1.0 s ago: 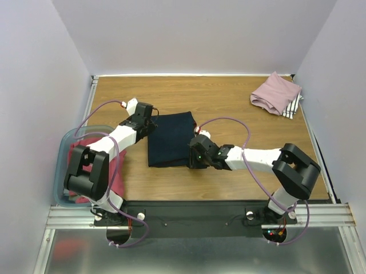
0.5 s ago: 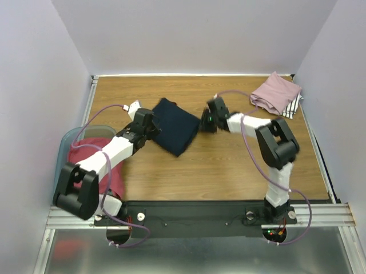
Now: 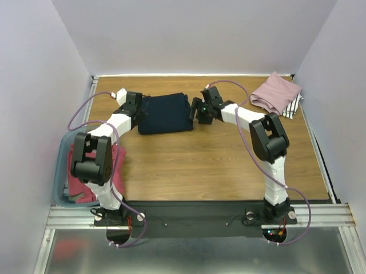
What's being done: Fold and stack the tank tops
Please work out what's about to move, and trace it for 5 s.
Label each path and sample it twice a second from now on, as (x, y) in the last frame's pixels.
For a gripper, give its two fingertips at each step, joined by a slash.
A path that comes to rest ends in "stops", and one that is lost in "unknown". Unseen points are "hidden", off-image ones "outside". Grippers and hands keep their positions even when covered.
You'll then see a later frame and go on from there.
folded navy tank top: (165, 114) (177, 117) (182, 120) (184, 122) (184, 122) (207, 109) (231, 94) (247, 86) (259, 83) (268, 81) (275, 91)
robot's left gripper: (139, 119)/(142, 117) (159, 130)/(160, 130) (180, 143)/(181, 143) (187, 136)/(188, 136) (181, 124)/(182, 123) (166, 122)/(167, 121) (153, 122)/(154, 121) (154, 122)/(155, 122) (156, 121)/(158, 121) (158, 121)/(159, 121) (159, 122)/(161, 122)
robot's right gripper: (188, 118)/(199, 121) (197, 131)/(209, 137) (205, 121)/(215, 128) (199, 119)/(208, 125) (202, 122)/(202, 122) (234, 100)/(236, 100) (247, 79)/(248, 79) (264, 73)/(266, 73) (275, 66)/(277, 65) (280, 64)/(282, 64) (287, 77)/(305, 75)

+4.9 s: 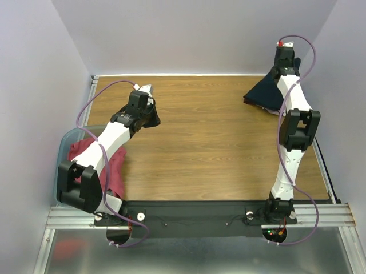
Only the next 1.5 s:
robot's left gripper: (159, 122)/(160, 121) (158, 122)/(162, 121) (156, 125)/(160, 124) (166, 142)/(170, 142)
robot's right gripper: (291, 76)/(293, 75) (283, 71)/(303, 73) (202, 110)/(221, 108) (211, 136)/(229, 137)

